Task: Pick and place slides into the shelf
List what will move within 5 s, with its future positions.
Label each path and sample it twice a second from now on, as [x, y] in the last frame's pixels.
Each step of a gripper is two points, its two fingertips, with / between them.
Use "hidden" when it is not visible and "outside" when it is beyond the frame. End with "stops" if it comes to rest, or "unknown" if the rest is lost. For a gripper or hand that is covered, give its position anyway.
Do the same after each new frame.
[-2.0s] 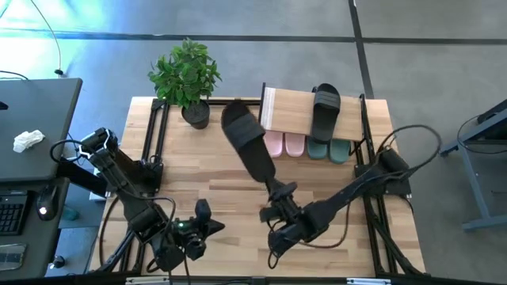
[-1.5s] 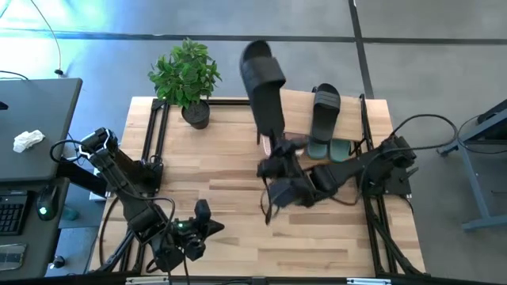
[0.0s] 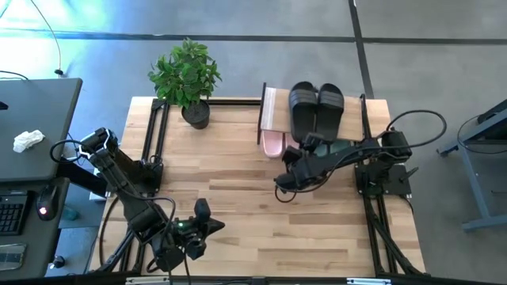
robot's left gripper: [225, 225]/[225, 225] [226, 222]/[226, 222] [233, 214]/[233, 215] [234, 215]/[234, 215] [234, 215]/[234, 215] [234, 215]/[234, 215] [234, 215]/[234, 215] [234, 215]/[234, 215] [233, 215]/[233, 215] [232, 214]/[232, 214] [241, 198]/[241, 198]
robot's right gripper: [302, 140]/[303, 140] [304, 140]/[304, 139] [303, 141]/[305, 137] [302, 141]/[305, 134] [300, 141]/[304, 133] [301, 142]/[305, 134] [300, 140]/[304, 132] [301, 146]/[305, 138] [304, 147]/[309, 138] [315, 159]/[319, 148] [325, 153]/[329, 143]

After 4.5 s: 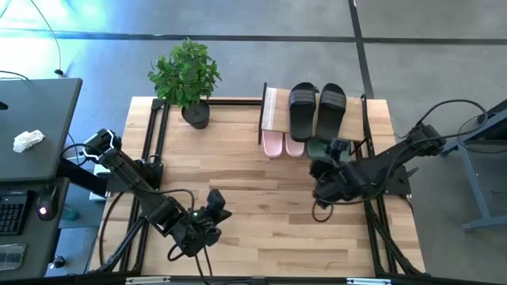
robot's left gripper: [232, 214]/[232, 214] [241, 198]/[241, 198] [244, 187]/[244, 187] [244, 189]/[244, 189] [244, 189]/[244, 189] [244, 189]/[244, 189] [244, 189]/[244, 189] [244, 189]/[244, 189] [245, 189]/[245, 189] [245, 191]/[245, 191] [249, 194]/[249, 195]
robot's right gripper: [315, 159]/[319, 148] [325, 153]/[329, 143] [323, 148]/[327, 139] [324, 142]/[327, 135] [326, 140]/[326, 139] [324, 143]/[324, 143] [323, 145]/[324, 144] [321, 150]/[323, 141] [320, 150]/[324, 139] [318, 162]/[323, 150] [311, 174]/[317, 162]

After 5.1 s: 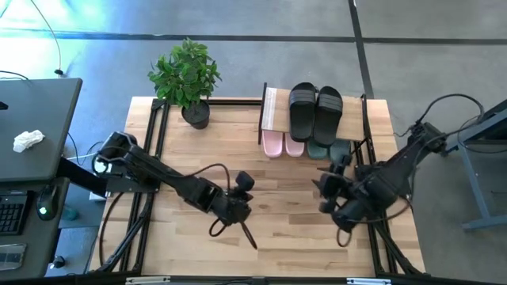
robot's left gripper: [251, 196]/[251, 196] [257, 199]/[257, 199] [261, 186]/[261, 186] [213, 111]/[213, 112] [164, 94]/[164, 94] [141, 115]/[141, 115] [161, 141]/[161, 141] [187, 148]/[187, 148] [198, 157]/[198, 157] stops
robot's right gripper: [312, 178]/[316, 167] [312, 223]/[312, 223] [277, 168]/[277, 168] [336, 110]/[336, 110] [364, 120]/[364, 120] [360, 133]/[360, 133] [349, 141]/[349, 141] [331, 147]/[331, 147] [323, 153]/[323, 153] [319, 157]/[319, 157] [315, 163]/[315, 163]

